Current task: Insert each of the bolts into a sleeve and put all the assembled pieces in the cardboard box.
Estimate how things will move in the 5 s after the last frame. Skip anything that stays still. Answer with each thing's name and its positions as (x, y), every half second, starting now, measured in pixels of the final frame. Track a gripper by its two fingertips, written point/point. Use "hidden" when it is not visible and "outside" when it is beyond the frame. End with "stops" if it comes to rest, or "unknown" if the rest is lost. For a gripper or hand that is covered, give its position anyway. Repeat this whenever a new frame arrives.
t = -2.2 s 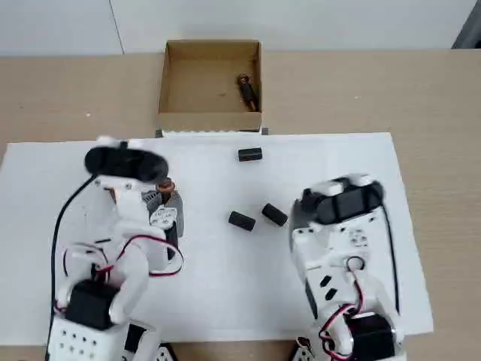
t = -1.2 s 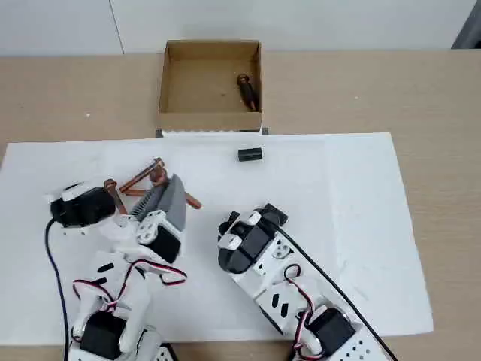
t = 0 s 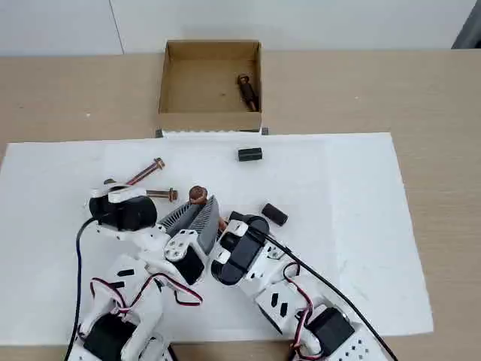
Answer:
copper bolt: (210, 211) (215, 218) (221, 226) (225, 234) (225, 235) (244, 222) (270, 206) hidden hidden hidden hidden
left gripper: (194, 202)/(213, 196) (200, 210)/(217, 209) (207, 219)/(222, 221) (205, 219)/(224, 232) (175, 203)/(191, 210) (149, 203)/(160, 203) (135, 211)/(146, 211) (135, 211)/(146, 211) (135, 211)/(145, 211) (125, 210)/(134, 210) (124, 210)/(134, 210)
right gripper: (219, 240)/(232, 229) (218, 240)/(232, 229) (218, 240)/(232, 229) (218, 241)/(232, 229) (218, 241)/(232, 229) (236, 227)/(250, 217) (259, 201)/(275, 195) (256, 167)/(272, 159) (230, 95)/(246, 88) (224, 84)/(239, 77) (222, 90)/(239, 77)

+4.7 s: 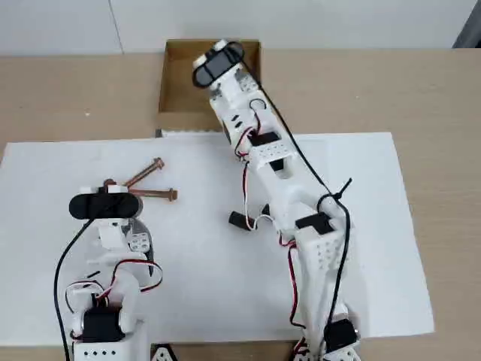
right gripper: (222, 86)/(238, 79) (222, 92)/(240, 76) (219, 89)/(238, 77) (227, 99)/(247, 88) (237, 120)/(258, 111) (236, 177)/(257, 165) (227, 215)/(248, 201) (230, 220)/(247, 205) (234, 225)/(247, 209) (237, 229)/(247, 212) (237, 224)/(247, 208)

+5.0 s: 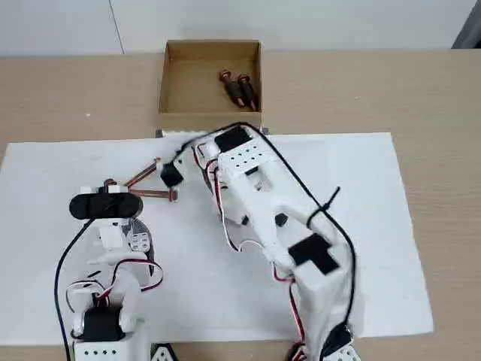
left gripper: (124, 210)/(134, 210) (112, 211)/(123, 209) (101, 210)/(114, 206) (96, 201)/(114, 196) (92, 192)/(114, 185) (96, 196)/(118, 187) (100, 201)/(123, 190) (102, 201)/(126, 190) (102, 201)/(127, 190) (101, 199)/(124, 190) (101, 199)/(122, 191)
right gripper: (237, 224)/(247, 208) (275, 212)/(287, 200) (306, 205)/(320, 194) (311, 213)/(324, 203) (316, 222)/(329, 212) stops

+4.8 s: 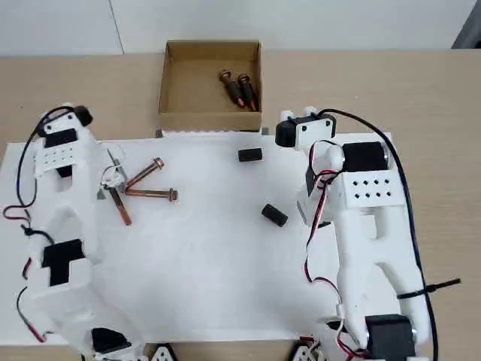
copper bolt: (118, 202) (116, 206) (114, 211) (136, 185) (152, 190) (164, 196) (176, 211) (186, 205) (197, 204) (209, 211) (217, 219)
copper bolt: (143, 174) (141, 191) (140, 207) (140, 207) (140, 207) hidden (140, 207) stops
black sleeve: hidden hidden hidden hidden hidden hidden hidden (240, 222) (226, 228) stops
left gripper: (100, 199)/(123, 190) (102, 200)/(119, 193) (104, 202)/(115, 196) (125, 174)/(138, 171) (143, 180)/(158, 178) (155, 189)/(171, 188) (162, 200)/(178, 197) (167, 194)/(184, 189) (178, 194)/(195, 188) (191, 200)/(209, 196) (202, 210)/(219, 209)
right gripper: (316, 222)/(329, 212) (316, 222)/(329, 212) (316, 222)/(329, 212) (320, 226)/(335, 217) (322, 229)/(337, 220) (306, 221)/(322, 214) (273, 217)/(288, 208) (233, 227)/(247, 216) (218, 232)/(233, 221) stops

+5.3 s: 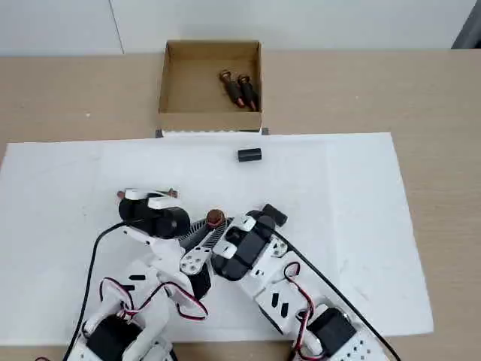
copper bolt: (222, 228) (223, 229) (224, 231) (224, 232) (228, 230) (276, 207) hidden hidden hidden hidden hidden
black sleeve: hidden hidden hidden (224, 232) (228, 231) (276, 208) hidden hidden hidden hidden hidden
left gripper: (209, 220)/(226, 222) (210, 221)/(226, 224) (205, 217)/(227, 224) (185, 205)/(206, 210) (141, 192)/(152, 191) (130, 211)/(141, 211) stops
right gripper: (215, 233)/(231, 222) (215, 234)/(231, 223) (215, 235)/(231, 224) (215, 236)/(232, 224) (219, 234)/(235, 222) (265, 208)/(282, 201) (257, 168)/(273, 160) (231, 111)/(247, 104) (214, 79)/(230, 73) (212, 86)/(227, 79) (212, 88)/(231, 77)

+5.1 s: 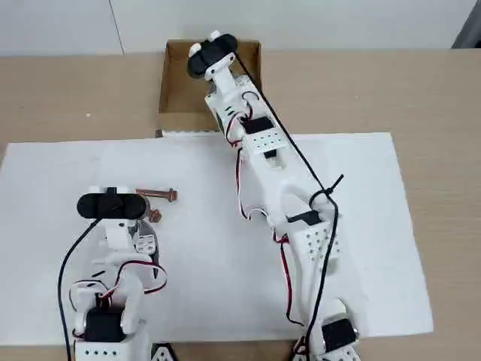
left gripper: (132, 212)/(142, 212) (132, 212)/(142, 212) (132, 212)/(142, 212) (132, 212)/(142, 212) (132, 212)/(142, 212) (132, 212)/(142, 212) (132, 212)/(142, 212) (131, 212)/(142, 212) (130, 210)/(141, 210) (129, 209)/(140, 209) (116, 184)/(127, 183)
right gripper: (212, 88)/(232, 77) (222, 99)/(243, 89) (242, 149)/(263, 139) (249, 177)/(270, 164) (256, 205)/(276, 189) (262, 227)/(282, 208) (267, 225)/(281, 208) (277, 224)/(288, 208) (295, 224)/(307, 211) (313, 225)/(326, 213) (322, 228)/(335, 217)

